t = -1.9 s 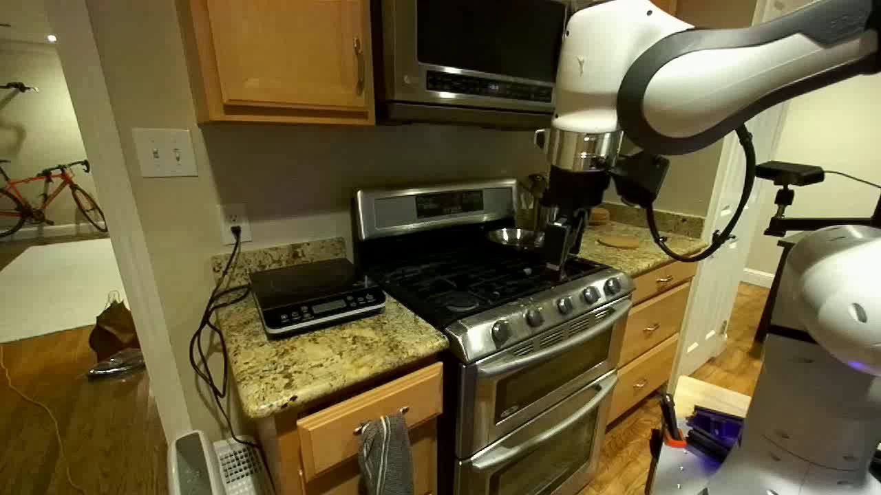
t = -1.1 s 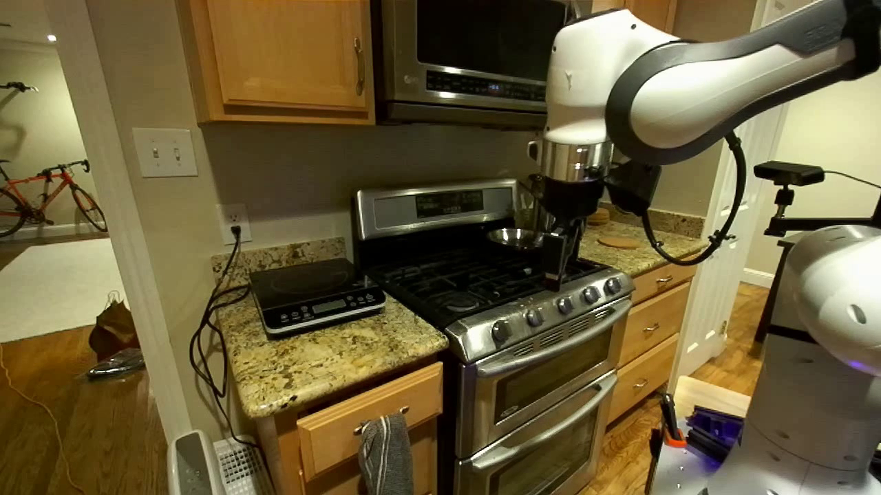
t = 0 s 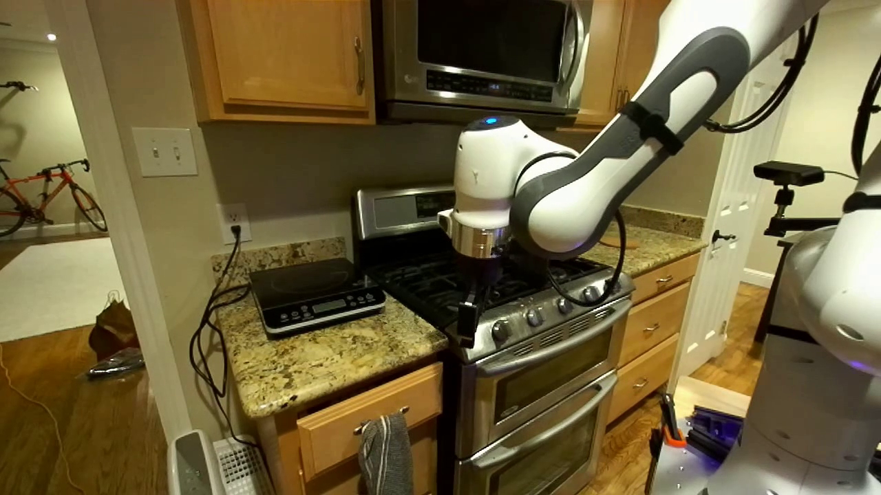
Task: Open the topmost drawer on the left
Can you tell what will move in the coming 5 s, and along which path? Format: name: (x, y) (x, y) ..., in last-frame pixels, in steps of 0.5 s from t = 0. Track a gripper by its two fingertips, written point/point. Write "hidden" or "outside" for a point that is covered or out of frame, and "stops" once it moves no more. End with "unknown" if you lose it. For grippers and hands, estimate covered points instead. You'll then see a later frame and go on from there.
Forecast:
gripper: (478, 309)/(467, 341) (478, 309)/(467, 341) (453, 329)/(447, 365) (415, 350)/(414, 388) (413, 353)/(412, 390) (400, 376)/(404, 415) (386, 382)/(395, 423) (383, 380)/(394, 420) (377, 382)/(390, 421) (371, 382)/(386, 420) (368, 384)/(385, 421)

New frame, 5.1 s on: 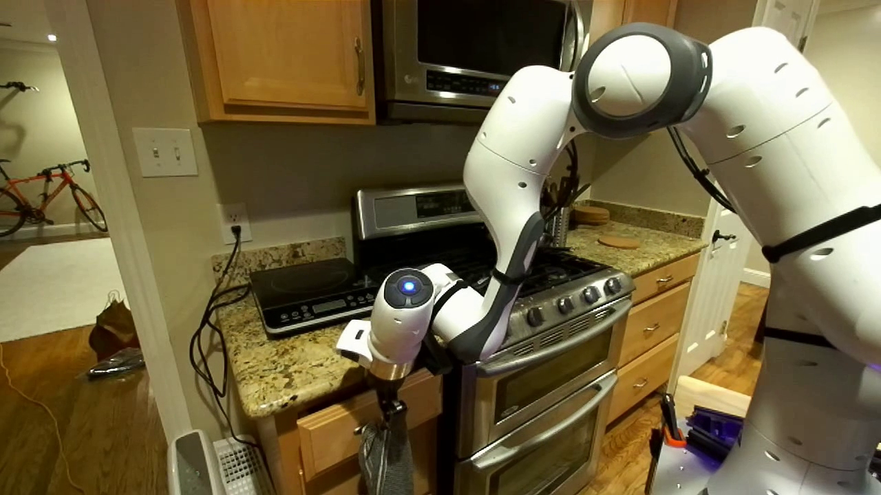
wooden drawer with metal handle: (372, 418) (373, 419) (374, 422) (382, 431) (396, 440) (401, 442) (403, 443) stops
gray striped towel: (385, 456) (386, 458) (390, 460) (409, 472) (443, 486) hidden hidden hidden hidden hidden hidden
gripper: (367, 385)/(385, 422) (365, 392)/(383, 430) (363, 400)/(382, 438) (366, 433)/(388, 473) (383, 479)/outside (385, 479)/outside (376, 421)/(406, 452) (389, 400)/(404, 420) (402, 434)/(405, 438) (412, 457)/(413, 459) (419, 478)/(421, 479)

